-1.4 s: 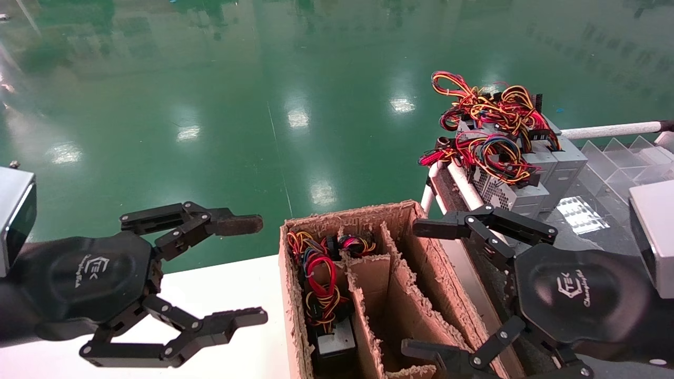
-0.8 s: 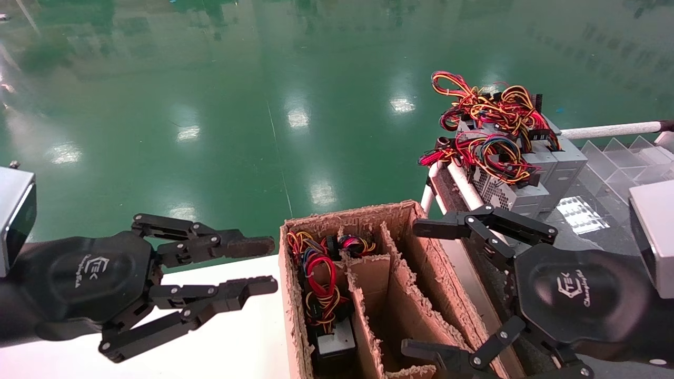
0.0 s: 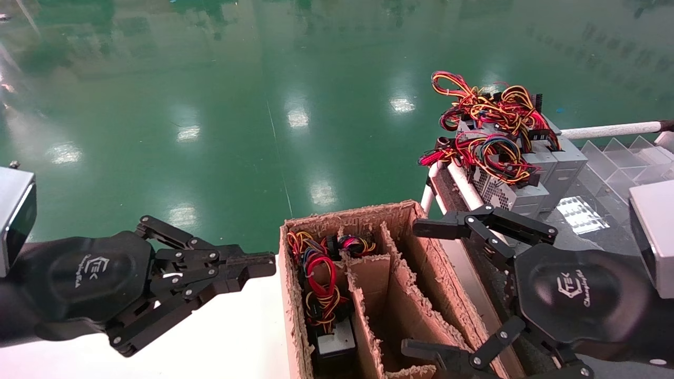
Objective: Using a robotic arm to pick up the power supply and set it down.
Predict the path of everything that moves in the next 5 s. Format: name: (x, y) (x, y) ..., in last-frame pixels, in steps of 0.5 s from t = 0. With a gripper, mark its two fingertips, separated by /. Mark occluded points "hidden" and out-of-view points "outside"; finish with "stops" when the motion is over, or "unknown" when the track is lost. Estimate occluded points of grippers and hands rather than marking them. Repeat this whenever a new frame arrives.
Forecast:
grey power supply with coloured cables: (330, 323) (330, 323) (330, 323) (330, 323) (330, 323) (330, 323) (337, 307) (355, 265) (373, 224) (432, 200) (510, 196)
robot's left gripper: (277, 267)/(277, 261) (277, 271)/(276, 258) (273, 290)/(272, 241) (262, 316)/(262, 224) (254, 328)/(256, 217) stops
robot's right gripper: (406, 345)/(412, 250) (406, 344)/(412, 249) (387, 307)/(401, 240) (321, 294)/(340, 247) (315, 298)/(334, 257) (320, 291)/(332, 264) (317, 279)/(322, 269) (320, 259)/(321, 256) (360, 176)/(361, 174) (449, 90)/(451, 88) (534, 102)/(535, 100)

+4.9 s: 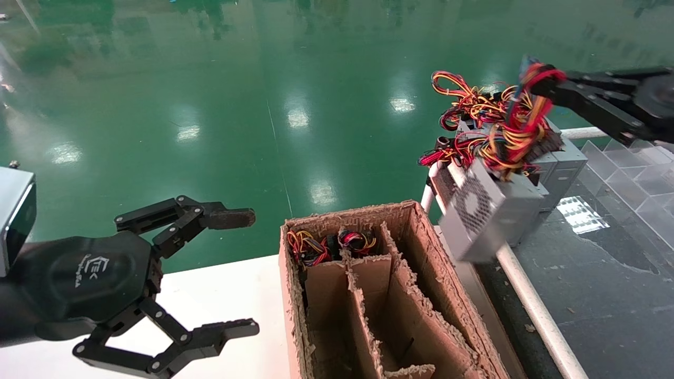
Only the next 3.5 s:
grey power supply with coloured cables: (500, 189) (545, 210) (588, 202) (607, 189) (583, 188) (559, 188) (550, 189) (550, 189)
robot's right gripper: (519, 95)/(521, 93) (589, 121)/(591, 119) (632, 120)/(635, 118) (622, 115)/(624, 114) (583, 111)/(585, 109) (569, 114)/(572, 111) (562, 117)/(572, 111) (554, 104)/(578, 90)

